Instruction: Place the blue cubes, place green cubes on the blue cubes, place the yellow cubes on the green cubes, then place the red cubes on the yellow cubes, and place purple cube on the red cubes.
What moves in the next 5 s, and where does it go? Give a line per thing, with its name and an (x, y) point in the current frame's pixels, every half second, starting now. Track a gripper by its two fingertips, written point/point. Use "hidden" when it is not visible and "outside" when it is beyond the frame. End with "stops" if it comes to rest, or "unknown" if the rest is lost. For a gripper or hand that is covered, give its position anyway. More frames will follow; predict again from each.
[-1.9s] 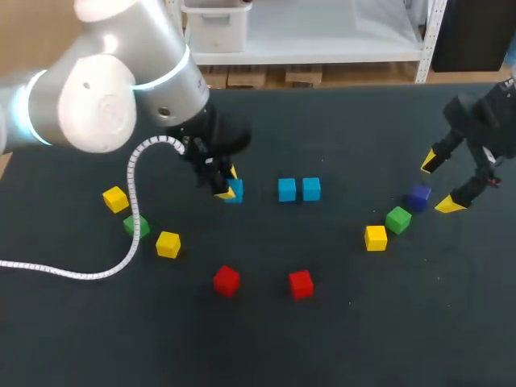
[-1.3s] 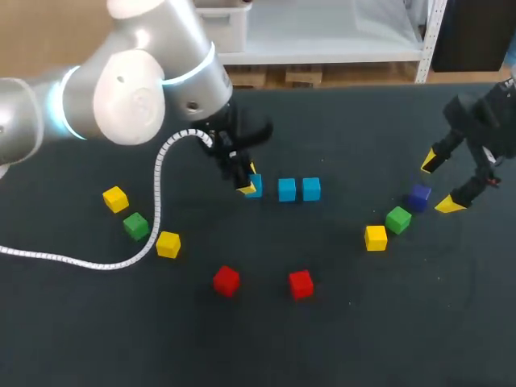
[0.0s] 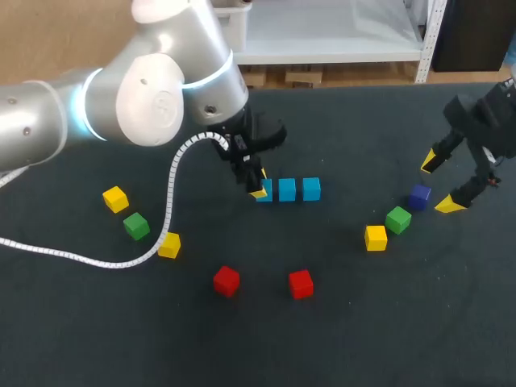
robot's left gripper: (262, 183)/(262, 194) (262, 183)/(262, 194) (262, 184)/(262, 195) (262, 184)/(262, 195) (262, 183)/(262, 194) (260, 183)/(260, 194) (261, 183)/(261, 194) (262, 179)/(261, 198) (261, 162)/(260, 194) (241, 158)/(235, 192) (217, 157)/(206, 193)

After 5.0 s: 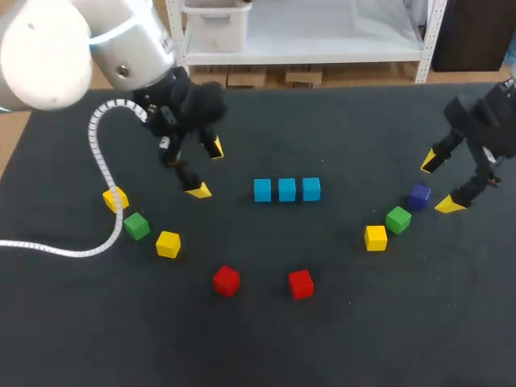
green cube: (136, 227) (136, 227) (136, 227) (136, 227) (138, 226) (139, 225) (143, 221) (153, 205) (179, 182) (221, 170) (252, 167)
robot's left gripper: (217, 157)/(206, 193) (193, 163)/(177, 200) (158, 185)/(129, 220) (140, 197)/(109, 231) (143, 203)/(112, 236) (150, 208)/(125, 234) (146, 220)/(136, 231) (155, 197)/(146, 209) (175, 167)/(170, 180) (220, 161)/(217, 173) (254, 159)/(251, 171)

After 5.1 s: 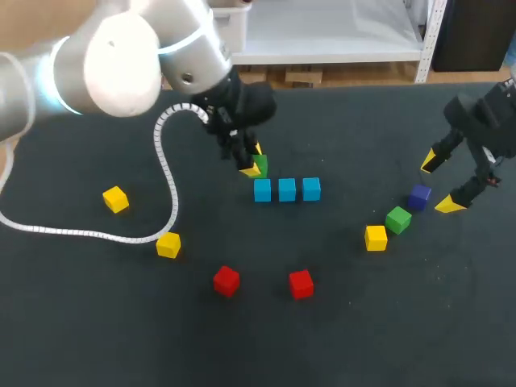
green cube: (258, 167) (265, 169) (271, 171) (276, 173) (276, 175) stops
robot's left gripper: (257, 160)/(255, 172) (270, 163)/(269, 174) (276, 166)/(275, 177) (276, 168)/(276, 178) (274, 170)/(274, 181) stops

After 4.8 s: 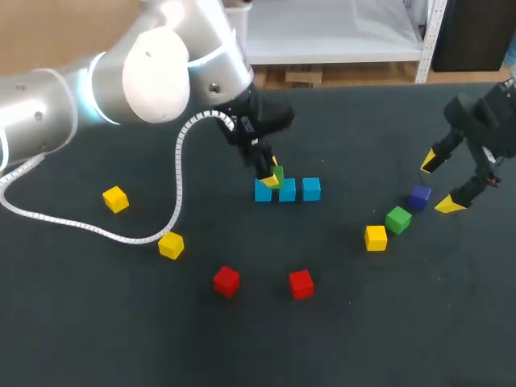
robot's left gripper: (274, 172)/(273, 182) (273, 169)/(272, 185) (274, 169)/(273, 184) (276, 171)/(276, 185) (277, 171)/(276, 185) (275, 158)/(274, 188) (254, 152)/(251, 185) (227, 156)/(217, 191) (183, 158)/(169, 197) (145, 167)/(130, 210) (116, 172)/(102, 216)

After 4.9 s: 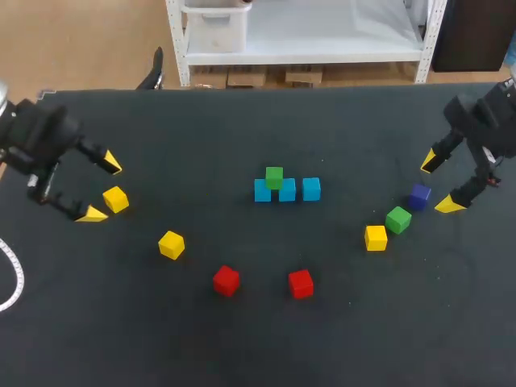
green cube: (398, 220) (398, 220) (398, 220) (398, 220) (398, 220) (398, 220) (398, 220) (397, 221) (385, 197) (372, 173) (341, 171)
robot's right gripper: (439, 209)/(426, 172) (439, 209)/(426, 172) (443, 216)/(421, 177) (441, 220)/(405, 186) (424, 226)/(387, 195) (415, 235)/(378, 204) (412, 231)/(386, 210) (406, 226)/(394, 216) (403, 199)/(394, 187) (377, 181)/(372, 168) (346, 179)/(342, 167)

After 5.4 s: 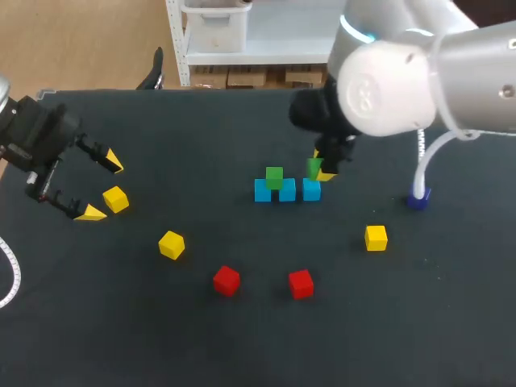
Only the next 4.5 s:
green cube: (317, 169) (305, 171) (304, 174) (303, 175) stops
robot's right gripper: (322, 178)/(319, 166) (308, 180)/(306, 168) (309, 182)/(307, 170) (307, 184)/(306, 171) (305, 186)/(304, 173) (304, 185)/(303, 173) (305, 185)/(303, 173) (305, 185)/(303, 173) (306, 196)/(302, 164) (313, 186)/(310, 152)

